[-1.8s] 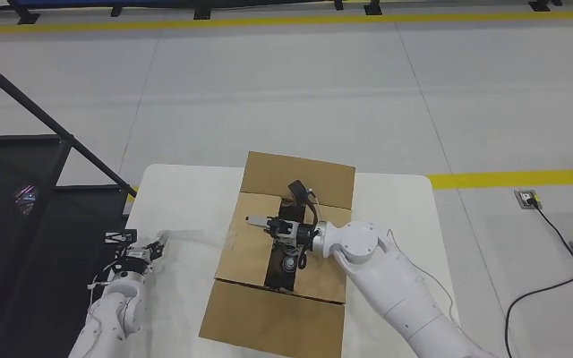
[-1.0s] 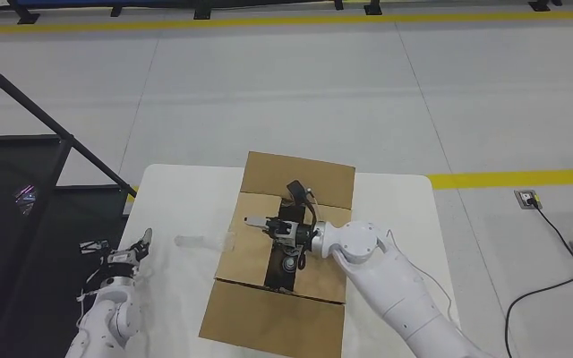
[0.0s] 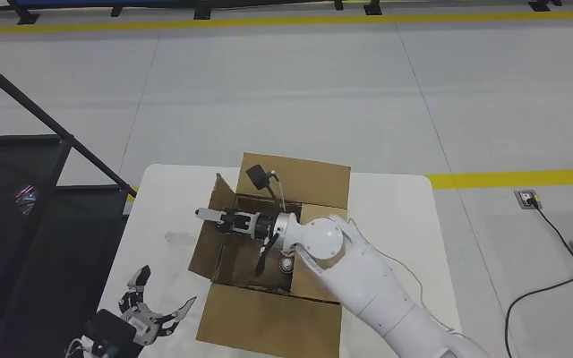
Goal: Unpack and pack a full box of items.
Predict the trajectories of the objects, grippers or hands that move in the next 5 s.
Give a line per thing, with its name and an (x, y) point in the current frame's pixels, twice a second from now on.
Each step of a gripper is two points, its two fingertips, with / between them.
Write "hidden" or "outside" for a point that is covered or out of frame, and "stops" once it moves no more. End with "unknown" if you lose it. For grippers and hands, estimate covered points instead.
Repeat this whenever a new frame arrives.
robot's left gripper: (138, 265)/(198, 300) (118, 247)/(182, 263) (112, 248)/(171, 257) (125, 245)/(180, 255) (108, 240)/(172, 252) (124, 232)/(191, 262) (196, 235)/(246, 281) (224, 235)/(267, 271) (280, 245)/(308, 257) (298, 248)/(321, 255) (304, 243)/(325, 255)
robot's right gripper: (198, 212)/(220, 219) (189, 231)/(208, 233) (224, 239)/(227, 226) (318, 247)/(296, 233) (321, 252)/(298, 236) (335, 277)/(316, 243) (356, 291)/(338, 244) (357, 289)/(339, 237) (393, 288)/(372, 237) (392, 289)/(372, 239) (398, 304)/(377, 244)

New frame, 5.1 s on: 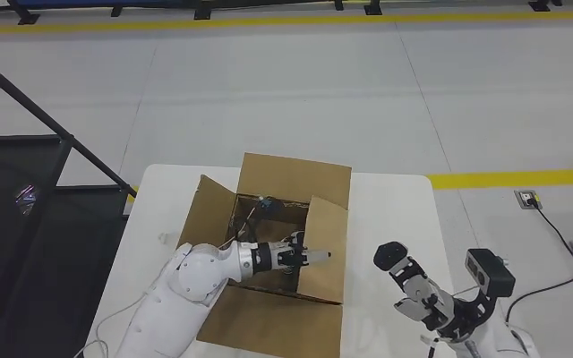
robot's left gripper: (308, 241)/(330, 255) (338, 230)/(366, 245) (354, 236)/(390, 248) (360, 232)/(398, 243) (309, 200)/(344, 215) (181, 211)/(195, 220) (169, 220)/(175, 230) (178, 222)/(184, 233) (180, 225)/(188, 236) (178, 227)/(188, 239) (184, 227)/(194, 239)
robot's right gripper: (401, 308)/(380, 245) (449, 320)/(424, 256) (497, 324)/(466, 263) (493, 317)/(471, 257) (414, 275)/(441, 223) (307, 272)/(339, 220) (292, 280)/(322, 227) (302, 275)/(318, 222) (315, 264)/(324, 238) (320, 257)/(324, 247) (328, 245)/(333, 234)

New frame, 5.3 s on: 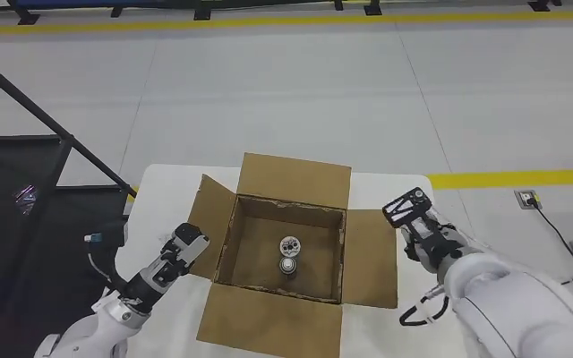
small spray can: (287, 266) (287, 266) (287, 266) (287, 266) (287, 266) (287, 266) (287, 266) (290, 260) (294, 251) (321, 253) (383, 271)
robot's left gripper: (195, 227)/(205, 240) (196, 233)/(206, 244) (193, 233)/(204, 242) (200, 229)/(214, 236) (202, 224)/(215, 230) (190, 221)/(200, 227) stops
robot's right gripper: (406, 228)/(418, 221) (429, 243)/(439, 239) (424, 242)/(434, 239) (408, 249)/(441, 238) (416, 211)/(481, 195) (317, 244)/(358, 193) (264, 277)/(295, 229) (269, 279)/(302, 245) (279, 261)/(289, 252) (317, 238)/(329, 226) (401, 241)/(416, 234)

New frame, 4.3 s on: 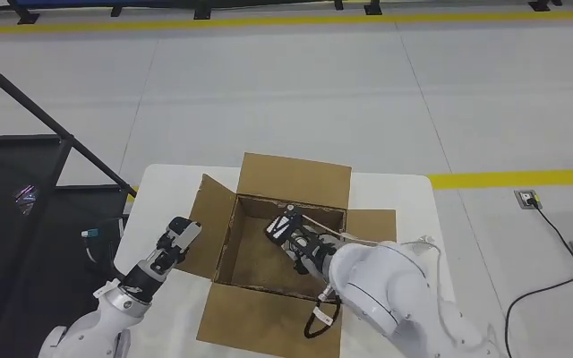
small spray can: (296, 246) (358, 264) (420, 281) (434, 293) (419, 287) (412, 286) (411, 287) (411, 287) hidden hidden (411, 287)
robot's left gripper: (188, 222)/(198, 226) (188, 222)/(198, 226) (188, 222)/(198, 226) (188, 222)/(198, 226) (188, 222)/(198, 226) (188, 222)/(198, 226) (188, 222)/(198, 226) (188, 222)/(198, 226) (155, 216)/(164, 218) (134, 226)/(136, 226) (135, 230)/(149, 227)
robot's right gripper: (291, 249)/(301, 238) (377, 225)/(392, 217) (440, 271)/(456, 268) (432, 295)/(446, 293) (419, 281)/(431, 279) (408, 285)/(427, 282) (403, 279)/(456, 271) (418, 242)/(486, 216) (316, 247)/(360, 197) (275, 269)/(304, 225) (271, 262)/(305, 228)

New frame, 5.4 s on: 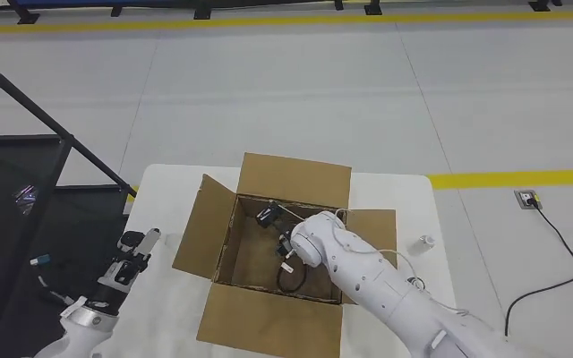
cardboard box: (283, 251) (286, 250) (289, 250) (276, 244) (261, 246) (257, 243) stops
round metal part with holes: hidden hidden (338, 242) (352, 244) (379, 256) (392, 264) (390, 289) (387, 305) stops
robot's left gripper: (138, 235)/(157, 231) (168, 236)/(196, 235) (194, 227)/(194, 227) (176, 227)/(177, 227) (161, 228)/(161, 228) (149, 232)/(166, 230) (141, 237)/(168, 234) stops
robot's right gripper: (276, 251)/(296, 232) (282, 230)/(299, 217) (323, 243)/(345, 230) (339, 247)/(363, 234) (368, 260)/(392, 247) (381, 266)/(406, 255) (377, 284)/(399, 270) (373, 315)/(391, 299) (369, 313)/(386, 298) (366, 315)/(409, 283) (369, 266)/(406, 242)

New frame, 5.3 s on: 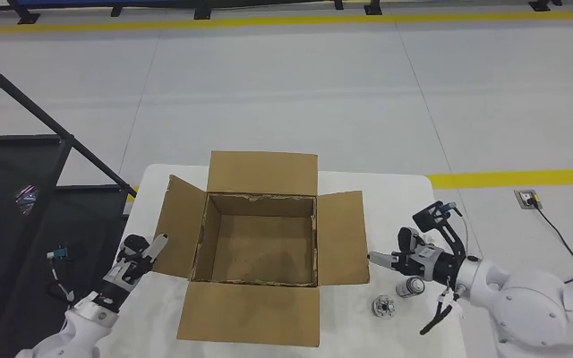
round metal part with holes: (383, 307) (383, 307) (383, 307) (383, 307) (383, 307) (383, 307) (366, 293) (338, 271) (300, 254) (266, 248) (262, 244)
robot's left gripper: (139, 239)/(166, 236) (127, 239)/(150, 240) (129, 239)/(152, 243) (120, 243)/(138, 244) stops
robot's right gripper: (368, 258)/(402, 236) (385, 325)/(410, 280) (386, 345)/(411, 296) (372, 338)/(401, 299) (370, 332)/(401, 296) (368, 326)/(398, 294) (378, 304)/(390, 291) (381, 261)/(397, 243) (276, 262)/(290, 243) (256, 258)/(271, 240) (246, 242)/(259, 229)

